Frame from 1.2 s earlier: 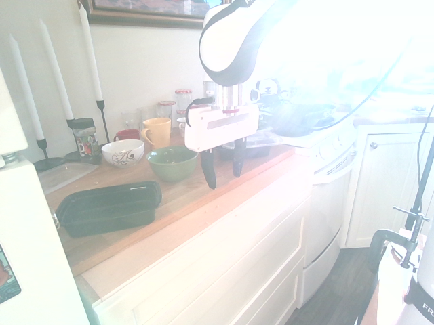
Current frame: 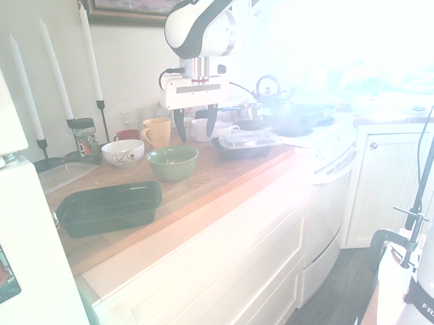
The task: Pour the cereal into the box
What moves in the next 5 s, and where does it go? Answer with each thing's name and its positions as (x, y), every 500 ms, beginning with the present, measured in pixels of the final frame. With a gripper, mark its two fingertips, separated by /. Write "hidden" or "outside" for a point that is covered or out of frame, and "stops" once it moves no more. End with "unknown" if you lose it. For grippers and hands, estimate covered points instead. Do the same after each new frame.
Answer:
green bowl: (173, 163) (173, 163) (173, 163) (174, 163) (177, 161) (177, 158) (175, 152) (166, 144) (149, 152) (126, 158) (121, 159)
tan cereal pieces: hidden hidden hidden hidden hidden hidden (177, 157) (170, 151) (154, 162) (132, 170) (125, 181)
gripper: (208, 135)/(184, 140) (207, 149)/(184, 153) (206, 156)/(184, 161) (207, 161)/(185, 165) (202, 163)/(188, 166) (196, 163)/(191, 164) (197, 150)/(196, 150) (187, 128)/(185, 129) (164, 137)/(163, 138) (140, 136)/(139, 137) (132, 128)/(131, 130)

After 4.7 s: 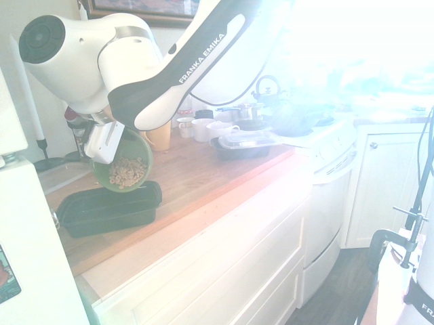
green bowl: (121, 160) (121, 158) (121, 156) (128, 162) (121, 143) (144, 124) (164, 121) (172, 141) (175, 158) (171, 161) (172, 161)
tan cereal pieces: (127, 173) (124, 187) (121, 202) (123, 209) stops
gripper: (133, 135)/(133, 136) (128, 126)/(127, 128) (120, 125)/(120, 127) (120, 128)/(120, 131) (121, 109)/(121, 111) (156, 109)/(155, 111) (196, 118)/(195, 118) (195, 143)/(194, 143) (194, 159)/(193, 158) (188, 163)/(187, 163) (193, 161)/(189, 161)

